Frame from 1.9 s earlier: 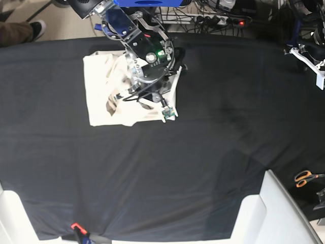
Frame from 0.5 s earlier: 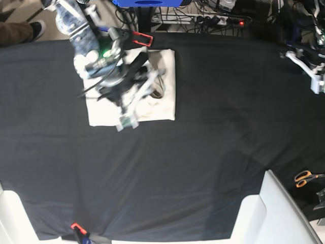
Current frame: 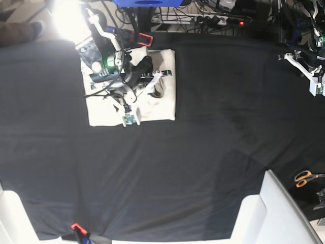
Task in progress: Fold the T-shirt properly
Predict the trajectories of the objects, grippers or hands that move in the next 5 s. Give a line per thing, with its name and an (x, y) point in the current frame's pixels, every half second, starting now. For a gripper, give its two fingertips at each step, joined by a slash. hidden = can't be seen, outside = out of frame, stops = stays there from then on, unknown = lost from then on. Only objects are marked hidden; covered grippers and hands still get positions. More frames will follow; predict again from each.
robot's left gripper: (298, 74)/(298, 74) (298, 74)/(298, 74) (298, 74)/(298, 74) (296, 73)/(296, 73) (296, 73)/(296, 73) (295, 69)/(295, 69) (296, 75)/(296, 75) (316, 91)/(315, 91) (289, 87)/(288, 87) (289, 87)/(289, 87) (288, 92)/(288, 92)
robot's right gripper: (149, 94)/(137, 95) (148, 90)/(132, 92) (139, 93)/(138, 93) (165, 105)/(163, 105) (167, 111)/(166, 112) (176, 112)/(167, 116) (154, 103)/(144, 107) (156, 83)/(156, 83) (155, 78)/(155, 78) (158, 66)/(157, 66) (168, 92)/(168, 92)

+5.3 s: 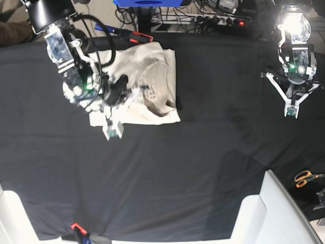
white T-shirt: (131, 85) (134, 84) (133, 84) (132, 84) (132, 84) (131, 84) (130, 85) (129, 85) (134, 89) (135, 97) (134, 107)
robot's left gripper: (288, 93)/(288, 92) (289, 93)/(288, 93) (288, 90)/(288, 90) (265, 91)/(264, 91) (236, 89)/(223, 90) (194, 89)/(168, 89) (170, 91)/(144, 90) (160, 89)/(147, 90) (155, 91)/(153, 91) (166, 115)/(164, 113) (146, 152)/(144, 149)
robot's right gripper: (128, 107)/(127, 107) (131, 86)/(131, 86) (104, 91)/(103, 91) (101, 95)/(101, 95) (77, 106)/(76, 106) (69, 107)/(69, 107) stops

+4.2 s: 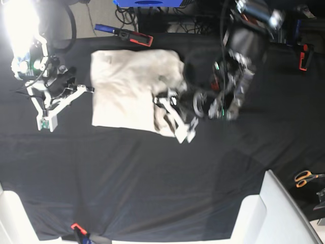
white T-shirt: (136, 91) (135, 101) (134, 111) (133, 121) (130, 123) (128, 123) (128, 130) stops
robot's left gripper: (161, 104)/(159, 103) (170, 143)/(167, 141) (136, 147)/(135, 144) (127, 149)/(125, 146) (122, 151)/(121, 148) (120, 147)/(119, 143) (131, 168)/(126, 151) (126, 194)/(114, 161) (131, 158)/(131, 158) (138, 130)/(138, 129) (141, 118)/(141, 118)

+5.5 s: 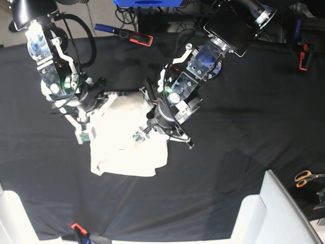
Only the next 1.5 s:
robot's left gripper: (158, 128)/(158, 128) (156, 117)/(156, 117) (185, 75)/(185, 75) (184, 17)/(184, 17)
robot's right gripper: (102, 116)/(102, 116) (97, 108)/(97, 108) (69, 67)/(68, 67) (62, 8)/(61, 8)

